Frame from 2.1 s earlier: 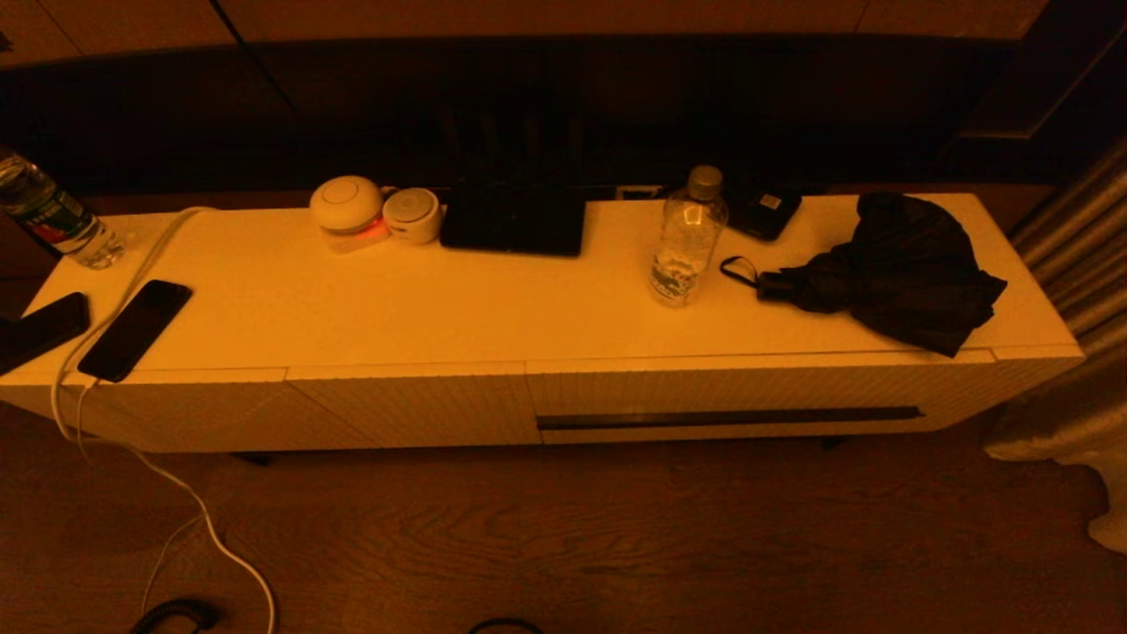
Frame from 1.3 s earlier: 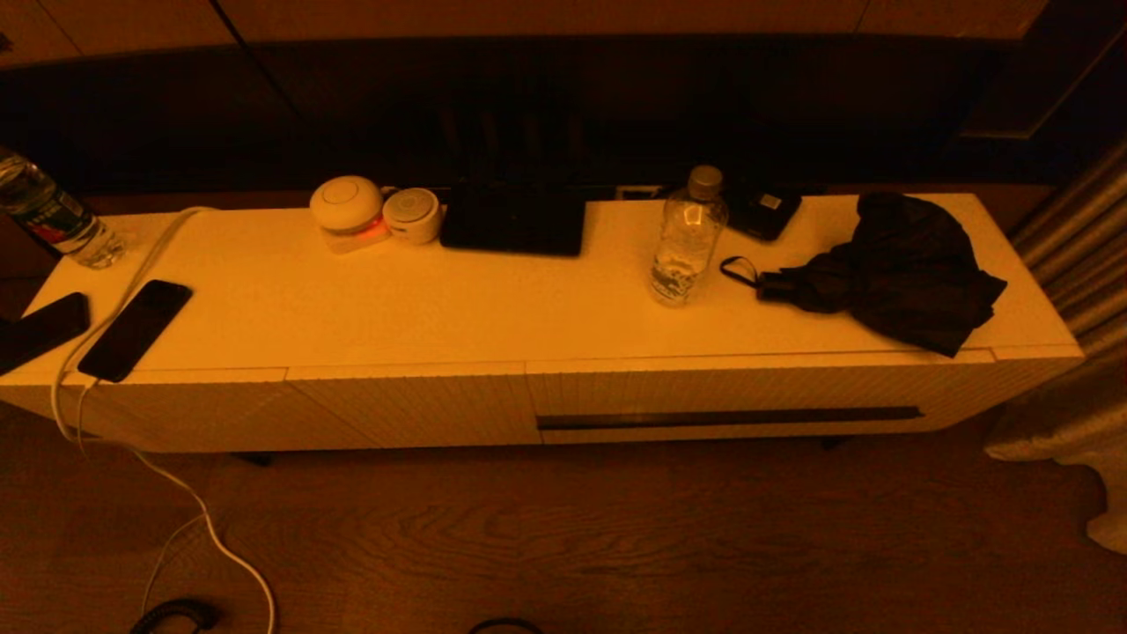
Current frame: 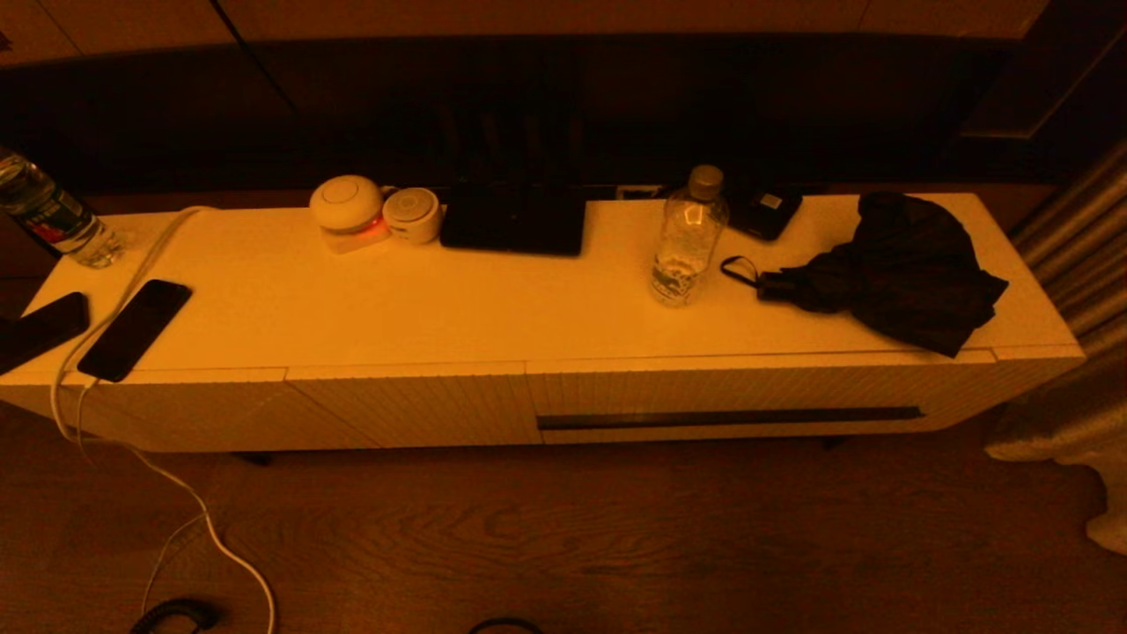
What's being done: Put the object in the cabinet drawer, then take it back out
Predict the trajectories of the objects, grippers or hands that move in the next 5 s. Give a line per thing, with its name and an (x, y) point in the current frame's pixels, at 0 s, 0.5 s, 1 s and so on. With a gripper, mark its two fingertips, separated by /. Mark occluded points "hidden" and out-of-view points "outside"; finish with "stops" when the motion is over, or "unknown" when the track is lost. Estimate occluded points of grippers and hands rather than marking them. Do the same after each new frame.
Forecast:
robot's right gripper: outside (928, 450)/(928, 448) (833, 503)/(833, 501) (809, 520)/(809, 518) (801, 508)/(802, 506) (799, 509)/(799, 507) (792, 530)/(792, 528) (775, 535)/(775, 519) (798, 576)/(789, 511) (780, 567)/(770, 489) (770, 545)/(764, 466)

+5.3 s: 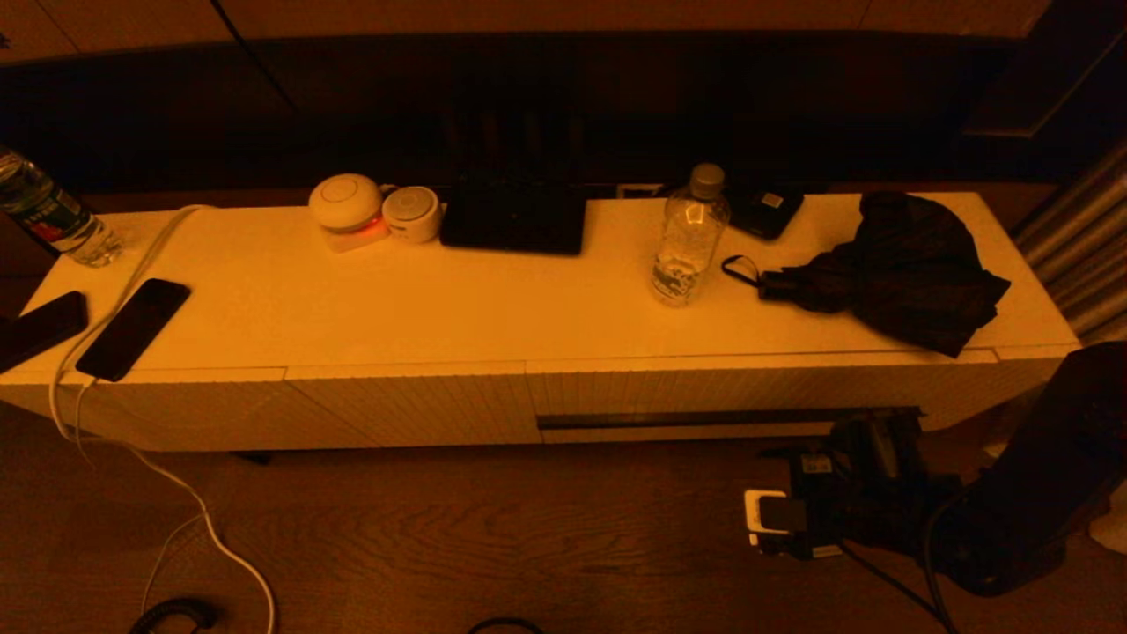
white cabinet drawer: (740, 342) (740, 342) (740, 342) (740, 342) (740, 342) (740, 342) (742, 352) (744, 361) (750, 388) (759, 419) (759, 419)
robot's right gripper: (765, 531)/(761, 454) (758, 515)/(754, 441) (756, 498)/(755, 426) (754, 488)/(752, 418) (750, 477)/(749, 409) (749, 476)/(747, 409) (754, 497)/(750, 428) (756, 522)/(750, 449) (770, 567)/(757, 487) (807, 628)/(787, 533) (834, 592)/(824, 516)

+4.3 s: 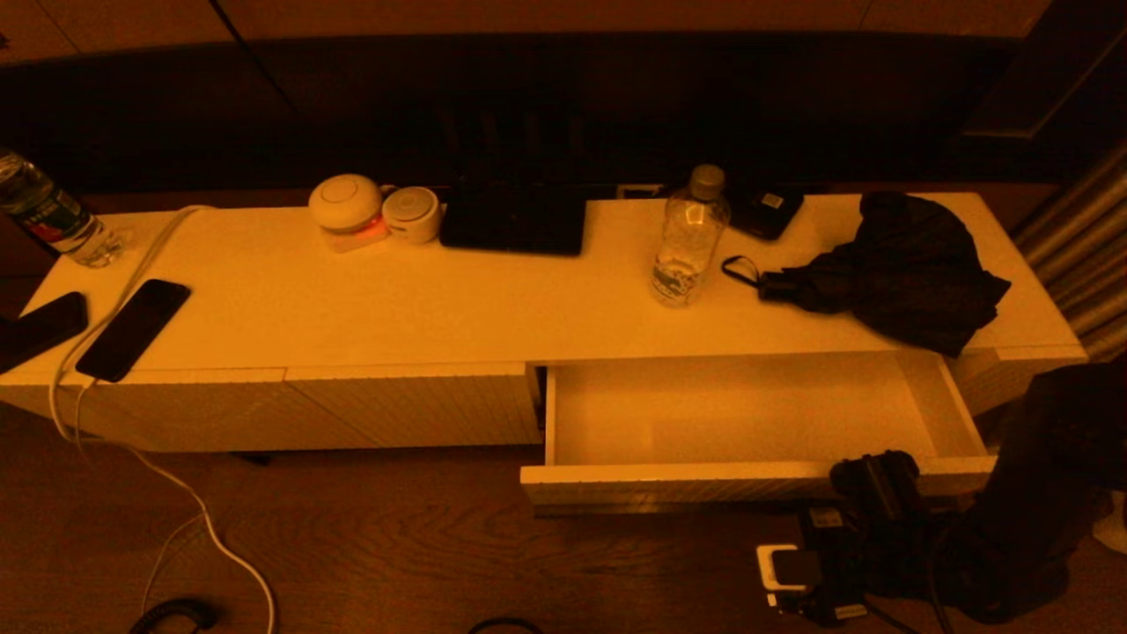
white cabinet drawer: (759, 419) (759, 419) (759, 419) (759, 419) (759, 419) (759, 419) (759, 419) (759, 419) (760, 422) (764, 435) (769, 457)
robot's right gripper: (795, 617)/(777, 526) (820, 613)/(805, 514) (864, 520)/(866, 499) (920, 526)/(920, 523) (824, 426)/(826, 426) (783, 410)/(784, 410) (769, 401)/(770, 401) (766, 421)/(768, 421) (775, 458)/(777, 458) (790, 495)/(792, 495) (802, 537)/(804, 537)

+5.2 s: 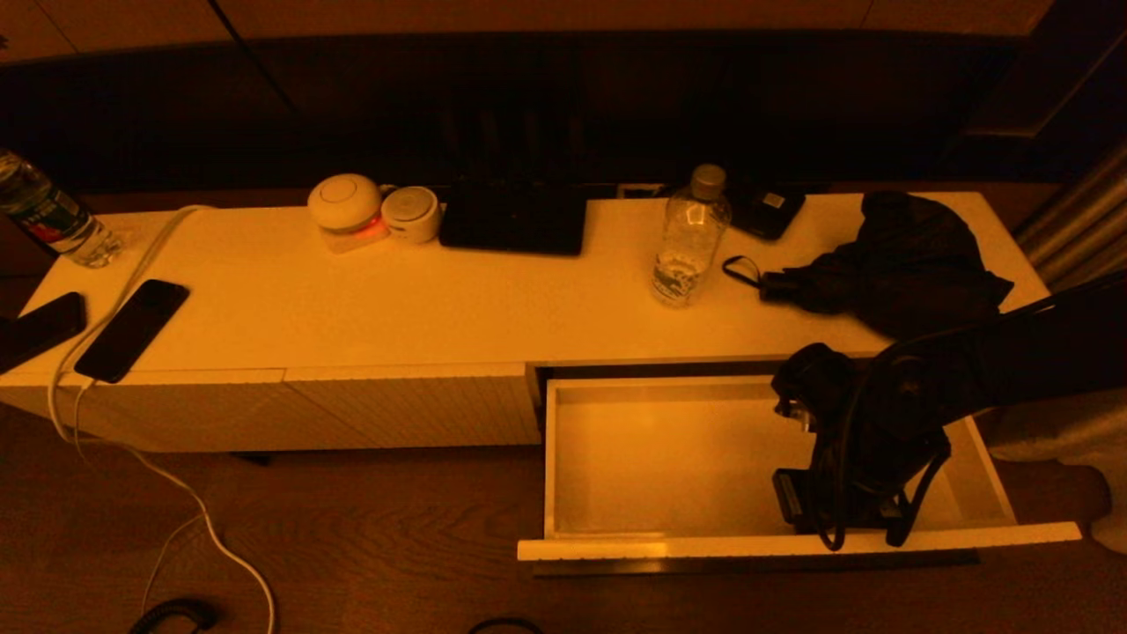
robot's right gripper: (807, 556)/(809, 556) (810, 559)/(812, 559) (836, 482)/(838, 482) (960, 409)/(961, 407) (933, 343)/(933, 338) (894, 365)/(882, 308) (876, 329)/(863, 257) (860, 302)/(861, 225) (841, 303)/(848, 226) (846, 304)/(855, 229) (849, 289)/(853, 262)

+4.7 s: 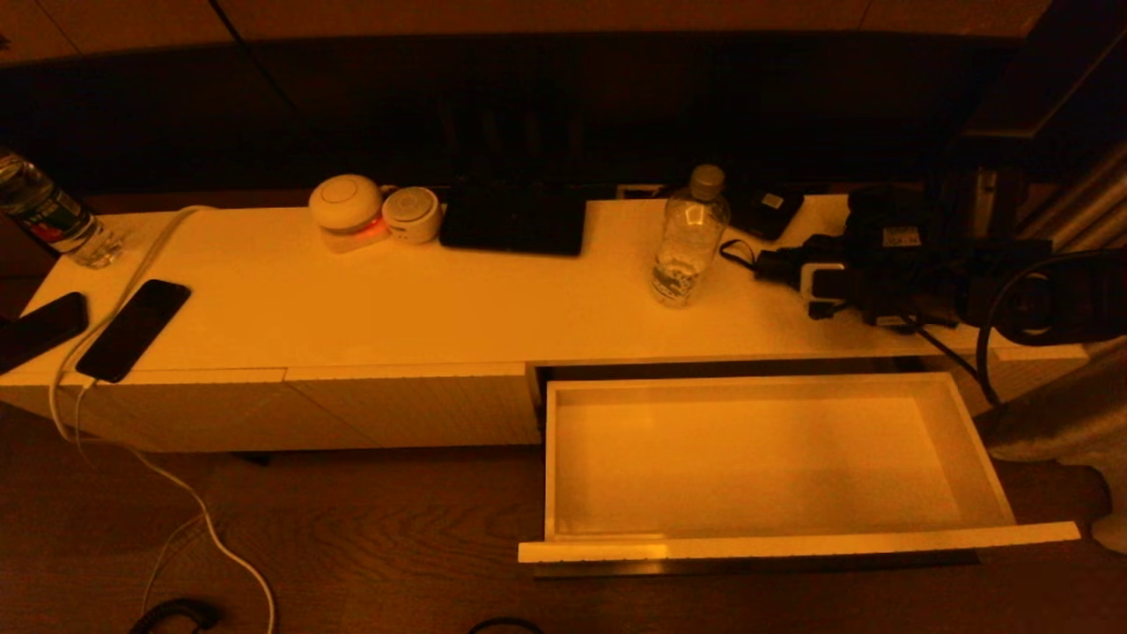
black folding umbrella: (886, 261) (890, 263) (891, 268) (872, 287) (872, 287) (872, 287) (872, 287) (872, 287) (872, 287) (873, 286) (884, 290)
robot's right gripper: (850, 293)/(856, 244) (849, 294)/(853, 270) (875, 282)/(879, 260) (929, 321)/(929, 319) (942, 333)/(943, 330) (922, 370)/(926, 313) (889, 356)/(889, 278) (852, 340)/(852, 264) (840, 344)/(843, 268) (836, 328)/(841, 270) (840, 322)/(843, 286)

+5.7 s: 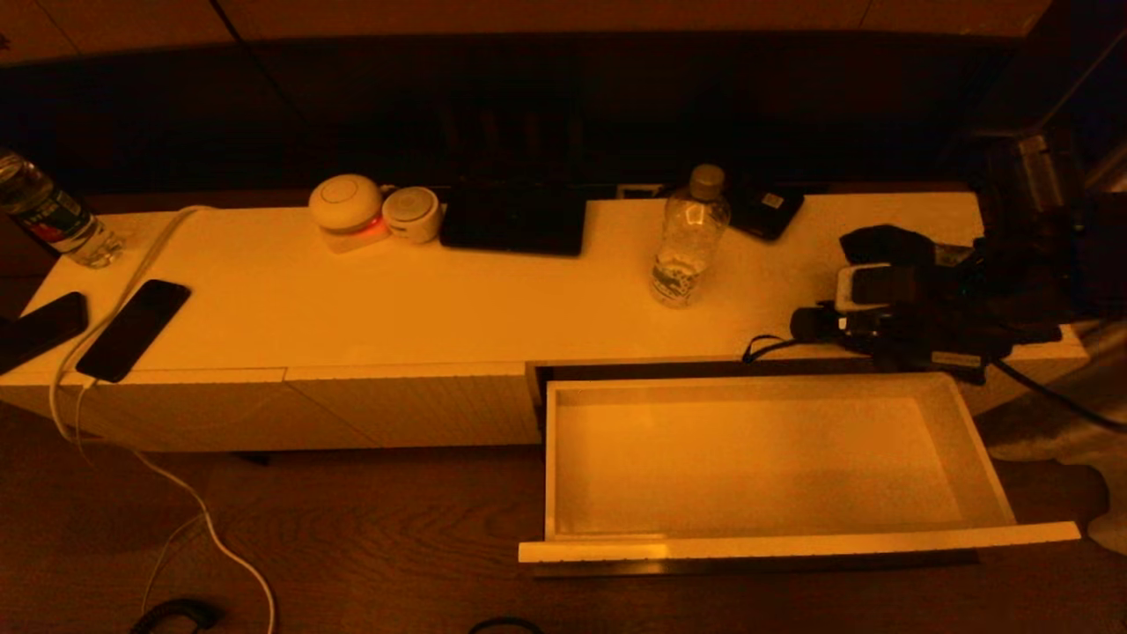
black folding umbrella: (921, 306) (962, 388) (945, 439) (908, 455) (917, 464) (927, 473) (911, 472) (892, 470) (873, 468) stops
robot's right gripper: (889, 338)/(893, 296) (951, 430)/(952, 377) (920, 469)/(924, 419) (878, 476)/(882, 435) (905, 488)/(902, 447) (913, 508)/(907, 466) (897, 509)/(891, 468) (897, 521)/(888, 450) (892, 470)/(914, 389) (864, 386)/(923, 321) (770, 265)/(849, 248)

